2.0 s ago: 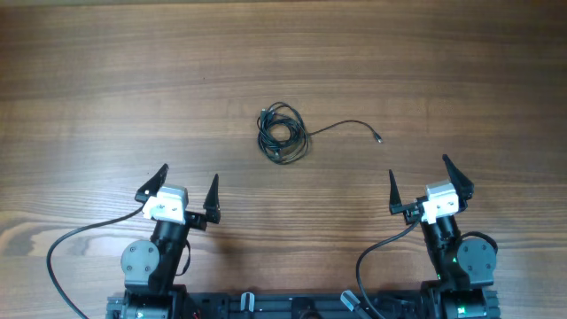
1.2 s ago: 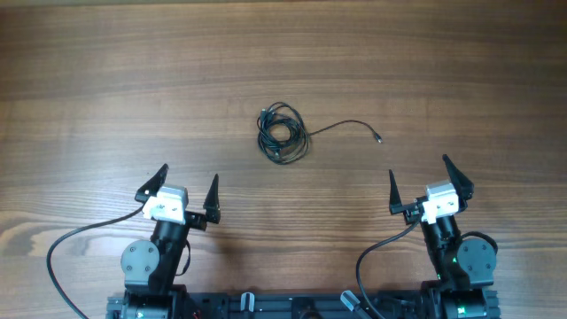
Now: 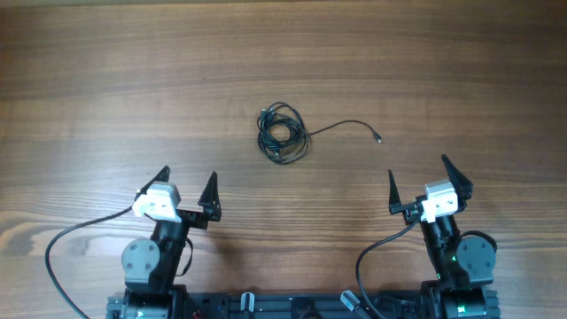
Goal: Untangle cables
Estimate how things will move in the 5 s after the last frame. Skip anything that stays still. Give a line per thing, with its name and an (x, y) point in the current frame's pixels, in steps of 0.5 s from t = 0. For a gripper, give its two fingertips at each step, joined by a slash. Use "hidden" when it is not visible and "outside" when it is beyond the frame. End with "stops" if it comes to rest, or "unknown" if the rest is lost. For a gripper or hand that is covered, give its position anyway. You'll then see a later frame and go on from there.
short thin black cable: (294, 132) (294, 132) (294, 132) (294, 132) (294, 132) (294, 132) (311, 140) (328, 147) (338, 152) (355, 156) (367, 170)
thin black small-plug cable: (283, 134) (283, 134) (283, 134) (283, 134) (283, 134) (283, 134) (299, 135) (315, 137) (325, 137) (344, 146) (361, 165)
black USB cable: (282, 133) (282, 133) (282, 133) (282, 133) (282, 133) (282, 133) (297, 135) (312, 138) (319, 141) (337, 148) (354, 164)
robot's left gripper: (169, 168)/(213, 173) (180, 172)/(221, 172) (183, 172)/(223, 167) (197, 139)/(236, 135) (219, 118)/(256, 111) (250, 119)/(278, 116) (281, 136)/(281, 136) (308, 124)/(308, 124) (318, 115)/(318, 115) (246, 111)/(246, 110) (229, 141)/(244, 126)
robot's right gripper: (391, 171)/(441, 157) (391, 171)/(440, 157) (393, 168)/(444, 154) (379, 164)/(422, 151) (381, 148)/(419, 146) (384, 141)/(421, 145) (372, 143)/(398, 148) (321, 145)/(335, 150) (328, 154)/(329, 154) (351, 147)/(352, 147) (339, 151)/(340, 151)

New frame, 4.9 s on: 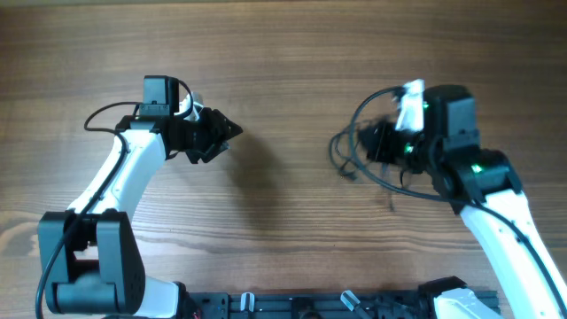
short thin black cable: (372, 160) (358, 189) (357, 189) (346, 170) (320, 122) (303, 136) (296, 140) (288, 144) (283, 146) (286, 140) (291, 165)
thin black small-plug cable: (364, 155) (353, 185) (352, 183) (342, 167) (315, 125) (294, 137) (286, 139) (277, 141) (271, 141) (273, 133) (267, 149)
black USB cable: (356, 154) (350, 184) (350, 183) (342, 171) (319, 140) (292, 149) (286, 147) (280, 146) (275, 143) (279, 138) (285, 164)
robot's left gripper: (229, 144)/(241, 130) (268, 147)/(295, 135) (317, 155)/(341, 152) (322, 172)/(342, 169) (296, 164)/(319, 157) (283, 142)/(283, 142) (200, 118)/(200, 118) (257, 108)/(257, 108) (260, 99)/(260, 99) (261, 87)/(261, 87) (239, 71)/(239, 71)
robot's right gripper: (358, 135)/(359, 136) (376, 150)/(400, 159) (380, 168)/(398, 172) (382, 182)/(383, 182) (327, 108)/(327, 108) (321, 125)/(322, 125) (424, 148)/(431, 151) (323, 132)/(340, 126) (267, 135)/(283, 121) (264, 124)/(281, 110) (273, 123)/(273, 123)

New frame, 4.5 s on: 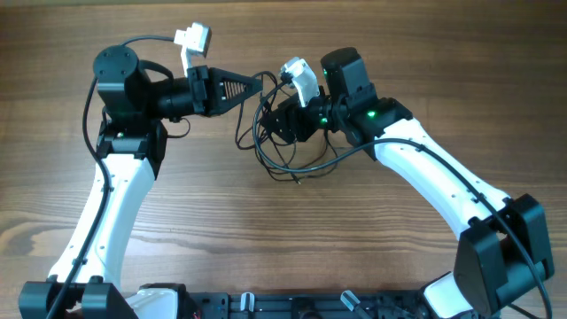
short thin black cable: (286, 140) (291, 167) (299, 173) (309, 167) (313, 165) (309, 161) (300, 156) (292, 151) (291, 152) (294, 157) (297, 150)
thin black small-plug cable: (273, 132) (267, 151) (274, 160) (287, 165) (298, 164) (297, 159) (290, 153) (284, 147) (284, 154) (287, 168) (285, 168)
black USB cable: (279, 137) (285, 166) (293, 172) (302, 166) (307, 164) (304, 161) (296, 157) (288, 152) (286, 156) (286, 165) (289, 167)
robot's left gripper: (261, 86)/(261, 86) (235, 71)/(235, 71) (191, 131)/(200, 122) (265, 138)/(284, 138) (267, 143)/(277, 145) (287, 102)/(287, 103) (249, 106)/(249, 106) (265, 88)/(265, 88) (264, 88)/(265, 91) (241, 137)/(253, 128) (261, 157)/(270, 153)
robot's right gripper: (263, 122)/(280, 108) (275, 129)/(275, 129) (323, 146)/(323, 146) (300, 144)/(301, 144) (308, 139)/(308, 139) (307, 151)/(308, 151) (355, 139)/(362, 140) (280, 129)/(305, 114) (291, 113)/(292, 113) (298, 117)/(298, 117) (291, 114)/(291, 113)

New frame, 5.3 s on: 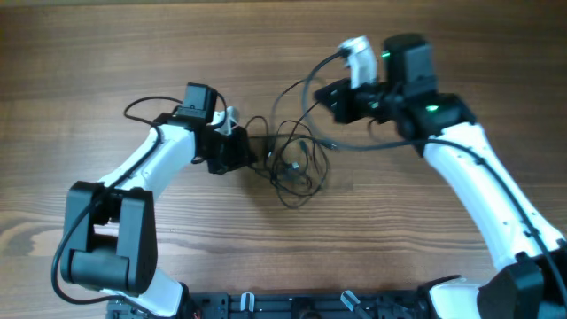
short thin black cable: (299, 139) (408, 99) (438, 109) (469, 120) (483, 135) (474, 159) (473, 157) (471, 152) (472, 153) (477, 152) (483, 150)
thin black small-plug cable: (282, 162) (210, 124) (222, 136) (233, 149) (240, 156) stops
black USB cable: (292, 166) (252, 121) stops
robot's left gripper: (256, 159)/(256, 159) (156, 132)/(156, 132) (144, 129)/(144, 129) (218, 132)/(218, 132) (218, 138)/(218, 138) (217, 138)/(217, 138) (217, 138)/(217, 138) (217, 138)/(217, 138) (217, 139)/(217, 139) stops
robot's right gripper: (319, 93)/(319, 93) (491, 87)/(491, 88) (549, 127)/(549, 127) (501, 106)/(501, 107) outside (493, 142)/(524, 171) (463, 122)/(489, 150) (453, 163)/(476, 198) (463, 179)/(476, 200) (515, 187)/(516, 188) (507, 114)/(515, 126)

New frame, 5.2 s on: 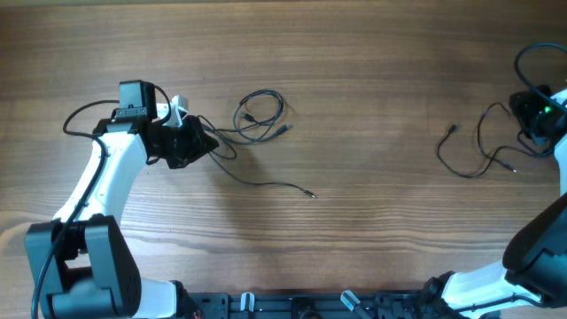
short thin black cable: (485, 150) (483, 150) (483, 146) (505, 173) (514, 162) stops
thin black small-plug cable: (240, 159) (240, 159) (240, 159) (242, 157) (265, 162) (277, 159) (275, 147) (268, 128) (267, 128) (262, 131) (267, 137)
robot's left gripper: (217, 144)/(218, 144) (217, 144)/(217, 144) (217, 144)/(217, 144) (220, 141)/(220, 141) (257, 141)/(257, 141) (234, 155)/(237, 155) (205, 129)/(221, 118) (204, 123)/(219, 108) (185, 133)/(205, 115) (186, 139)/(205, 121) (203, 121)/(226, 97)
robot's right gripper: (511, 96)/(519, 110) (451, 140)/(463, 149) (472, 185)/(472, 185) (474, 155)/(478, 163) (346, 143)/(367, 145) (297, 161)/(322, 153) (258, 137)/(282, 120) (270, 130)/(295, 120) (279, 130)/(301, 123) (290, 143)/(291, 143) (289, 122)/(289, 122)

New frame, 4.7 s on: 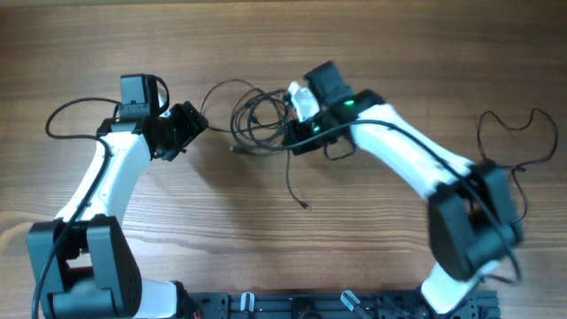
thin black small-plug cable: (260, 133) (272, 140) (270, 138) (268, 136) (283, 147) (327, 138) (355, 108) (358, 112) (356, 120) (364, 134) (397, 122)
black USB cable: (255, 121) (257, 121) (256, 121) (255, 121) (259, 125) (255, 127) (246, 130) (245, 131) (245, 131) (256, 145) (291, 142)
robot's left gripper: (185, 140)/(206, 121) (218, 107)/(237, 87) (219, 126)/(233, 108) (219, 112)/(225, 105) (241, 150)/(258, 137) (230, 132)/(231, 132) (184, 138)/(184, 138) (192, 146)/(192, 146) stops
robot's right gripper: (284, 144)/(284, 144) (291, 133)/(292, 133) (285, 136)/(285, 136) (285, 136)/(285, 136) (302, 145)/(302, 144) (377, 143)/(377, 143) (441, 90)/(446, 92) (293, 110)/(318, 104) (264, 119)/(280, 114) (286, 139)/(287, 139) (411, 102)/(412, 102)

